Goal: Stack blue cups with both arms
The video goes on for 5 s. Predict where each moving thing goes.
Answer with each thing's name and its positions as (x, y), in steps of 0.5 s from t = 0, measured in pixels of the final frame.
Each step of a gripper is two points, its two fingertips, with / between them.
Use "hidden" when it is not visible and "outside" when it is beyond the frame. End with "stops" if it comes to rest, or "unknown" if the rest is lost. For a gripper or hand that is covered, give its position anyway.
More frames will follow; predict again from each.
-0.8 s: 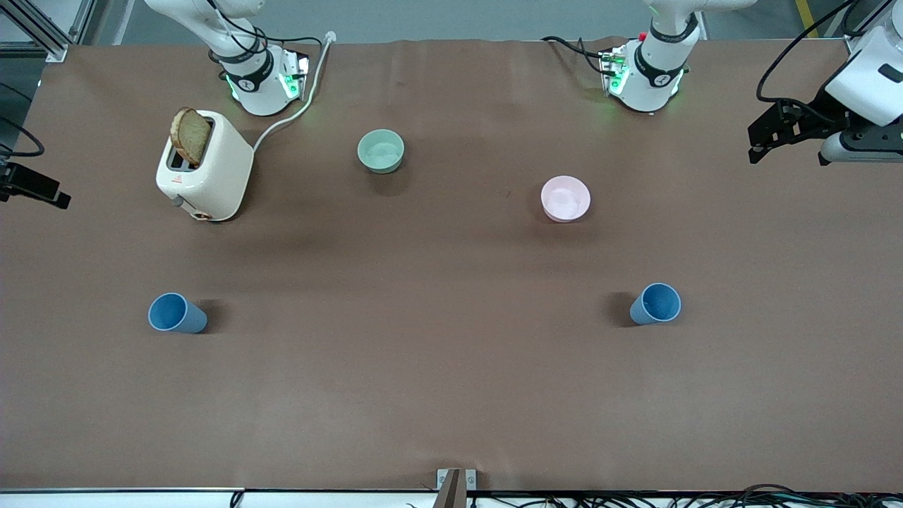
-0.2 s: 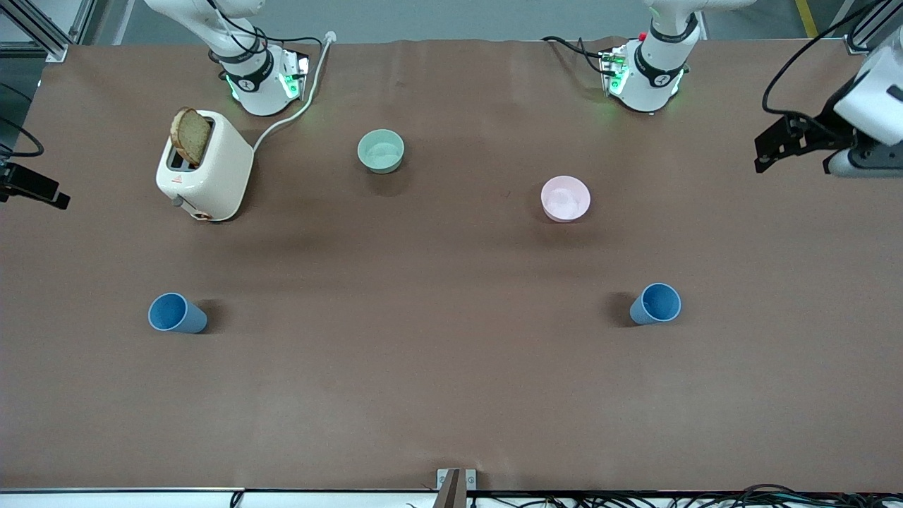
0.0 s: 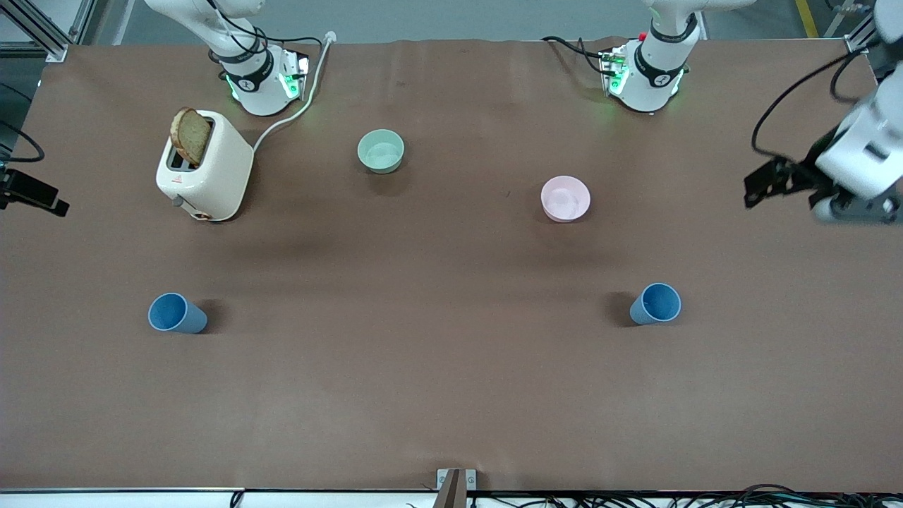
blue plastic cup: (178, 313) (178, 313) (178, 313) (178, 313) (173, 314) (183, 317) (234, 318) (305, 305) (369, 278) (425, 255) (459, 249)
blue plastic cup: (656, 303) (656, 303) (655, 304) (655, 305) (614, 299) (528, 275) (468, 260) (455, 261) stops
robot's left gripper: (748, 205)/(808, 206) (689, 286)/(735, 285) (661, 306)/(697, 305) (667, 308)/(672, 308) (643, 303)/(645, 303) (537, 270)/(539, 270) (479, 254)/(481, 253) (467, 257)/(471, 256) (474, 281)/(505, 267) (653, 279)/(704, 262) (718, 230)/(778, 220)
robot's right gripper: (10, 204)/(65, 211) (84, 286)/(130, 289) (113, 313)/(155, 310) (136, 320)/(171, 317) (159, 319)/(162, 318) (141, 319)/(143, 319) (221, 318)/(223, 319) (292, 304)/(295, 305) (351, 279)/(353, 279) (414, 246)/(416, 247) (443, 246)/(445, 247)

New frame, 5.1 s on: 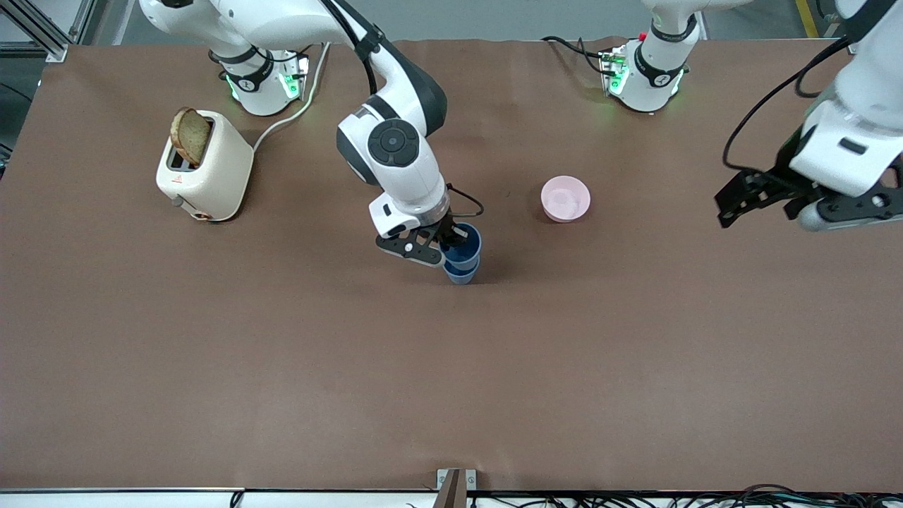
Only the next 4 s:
robot's left gripper: (724, 223)/(785, 215) (782, 169)/(848, 167) (767, 165)/(831, 166) (767, 165)/(831, 166) (763, 164)/(828, 165) (760, 161)/(825, 162) (755, 163)/(820, 163) stops
robot's right gripper: (444, 245)/(446, 246) (445, 244)/(447, 245) (441, 246)/(443, 247) (445, 242)/(449, 244) (437, 244)/(453, 249) (313, 267)/(356, 287) (155, 263)/(208, 277) (4, 191)/(66, 204) outside/(54, 195)

